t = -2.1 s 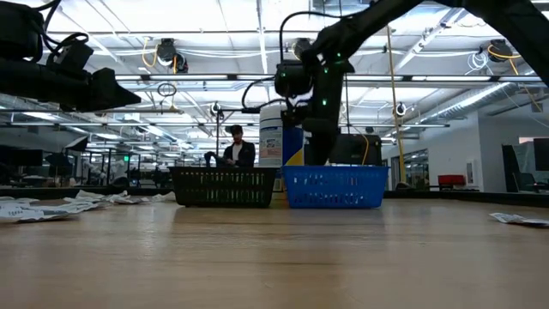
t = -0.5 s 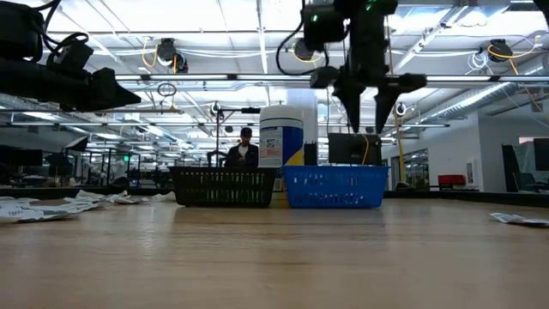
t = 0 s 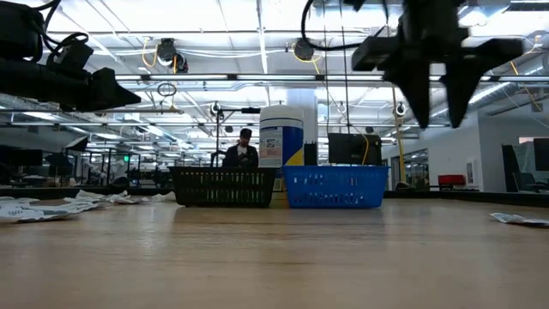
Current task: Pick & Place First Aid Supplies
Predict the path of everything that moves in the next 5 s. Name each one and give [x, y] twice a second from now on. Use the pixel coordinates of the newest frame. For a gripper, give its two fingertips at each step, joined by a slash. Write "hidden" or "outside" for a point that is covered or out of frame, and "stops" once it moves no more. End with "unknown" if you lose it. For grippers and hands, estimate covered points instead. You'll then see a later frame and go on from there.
white first aid packet: [522, 220] [522, 220] [522, 220] [520, 219] [516, 218] [457, 191] [399, 165] [341, 138] [330, 152] hidden hidden
robot's right gripper: [425, 127]/[452, 125] [469, 119]/[502, 118] [484, 181]/[519, 179] [505, 223]/[539, 223] [512, 219]/[514, 219] [460, 150]/[460, 150] [395, 123]/[395, 123] [343, 138]/[343, 138] [328, 146]/[328, 146] [326, 171]/[326, 171] [326, 172]/[323, 170]

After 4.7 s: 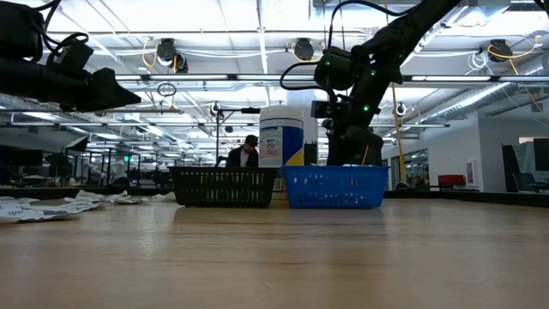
robot's left gripper: [127, 103]/[142, 100] [127, 103]/[142, 100] [127, 103]/[142, 100] [127, 105]/[142, 101] [127, 105]/[142, 101] [127, 105]/[142, 101] [127, 105]/[142, 101] [127, 105]/[142, 101] [127, 105]/[142, 101] [128, 112]/[142, 102] [127, 125]/[149, 114]
robot's right gripper: [326, 171]/[326, 171] [322, 168]/[322, 165] [314, 127]/[318, 126] [356, 91]/[361, 92] [396, 109]/[401, 112] [409, 120]/[412, 122] [415, 115]/[422, 114] [415, 115]/[426, 112] [413, 103]/[425, 102] stops

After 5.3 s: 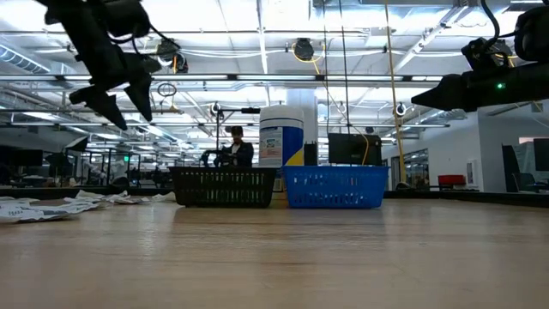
white first aid packet: [183, 197] [183, 197] [183, 197] [183, 197] [183, 197] [183, 197] [183, 197] [183, 194] [185, 173] [186, 152] [191, 136]
robot's left gripper: [129, 131]/[153, 122] [103, 124]/[133, 121] [96, 129]/[125, 126] [127, 147]/[151, 148] [157, 158]/[179, 159] [164, 185]/[185, 187] [172, 197]/[189, 199] [181, 198]/[184, 199] [178, 172]/[178, 172] [171, 136]/[171, 135] [188, 131]/[188, 131]

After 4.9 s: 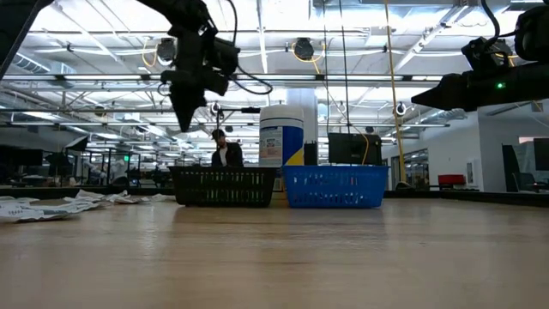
white first aid packet: [188, 134] [212, 147] [232, 157] hidden hidden hidden hidden hidden hidden hidden hidden
white first aid packet: [170, 197] [170, 197] [170, 197] [170, 197] [170, 197] [170, 197] [170, 197] [170, 197] [171, 197] [176, 185] [170, 162]
robot's left gripper: [183, 132]/[183, 132] [227, 130]/[227, 130] [235, 170]/[235, 170] [234, 172]/[233, 174] [235, 151]/[242, 154] [188, 144]/[205, 144] [166, 165]/[184, 166] [166, 196]/[183, 198] [168, 203]/[176, 204] [172, 188]/[173, 188] [152, 153]/[152, 153]

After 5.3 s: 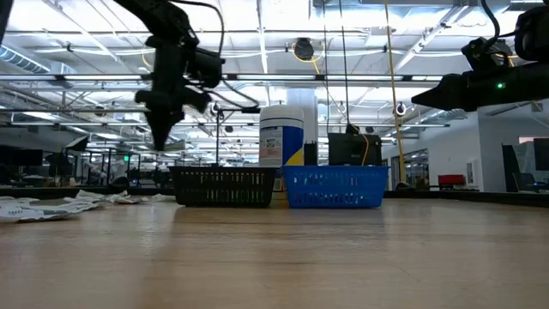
white first aid packet: [167, 148] [203, 142] [225, 139] hidden hidden hidden hidden hidden hidden hidden hidden
disinfecting wipes canister: [281, 152] [281, 152] [281, 152] [281, 152] [281, 152] [277, 152] [272, 152] stops
robot's left gripper: [160, 152]/[160, 152] [209, 146]/[209, 146] [223, 160]/[223, 160] [236, 180]/[236, 180] [238, 180]/[237, 181] [224, 170]/[231, 171] [220, 162]/[228, 162] [208, 156]/[215, 155] [180, 158]/[187, 158] [124, 169]/[133, 171] [109, 171]/[121, 173]

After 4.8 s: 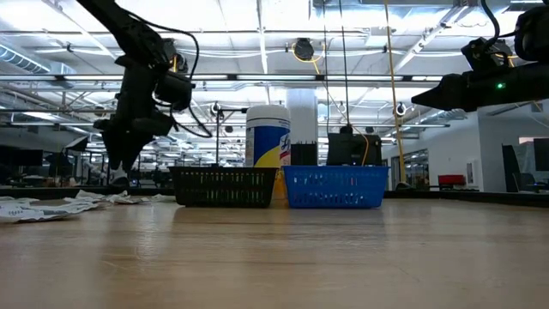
white first aid packet: [101, 196] [101, 196] [102, 197] [106, 193] [120, 184] [145, 159] [188, 148] [226, 143] hidden hidden hidden
robot's left gripper: [112, 170]/[123, 172] [105, 184]/[119, 188] [108, 195]/[118, 200] [117, 200]/[120, 201] [130, 185]/[130, 185] [141, 159]/[141, 159] [202, 144]/[202, 144] [242, 152]/[242, 152] [253, 174]/[254, 175] [239, 166]/[243, 168] [198, 146]/[192, 144]

